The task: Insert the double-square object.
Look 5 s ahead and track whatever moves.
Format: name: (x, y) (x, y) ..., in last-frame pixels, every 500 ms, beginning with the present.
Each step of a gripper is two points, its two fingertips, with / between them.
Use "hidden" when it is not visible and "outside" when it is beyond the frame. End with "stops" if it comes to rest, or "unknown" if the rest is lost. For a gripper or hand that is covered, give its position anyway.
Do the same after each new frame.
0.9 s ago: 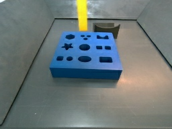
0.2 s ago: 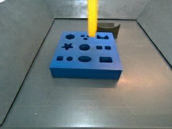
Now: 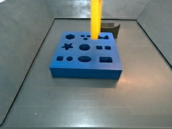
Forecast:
yellow double-square peg: (96, 12) (100, 13) (101, 13) (102, 14) (105, 17) (109, 21) (110, 23) (110, 25) (108, 27) (106, 29) (105, 38)
gripper: outside (106, 3)/(95, 2) (105, 4)/(97, 2) (104, 4)/(98, 1) (106, 9)/(103, 5) (111, 14)/(108, 10) (112, 16)/(110, 12) (111, 17)/(110, 13) (110, 20)/(109, 16) (107, 22)/(106, 18) (106, 35)/(105, 30)

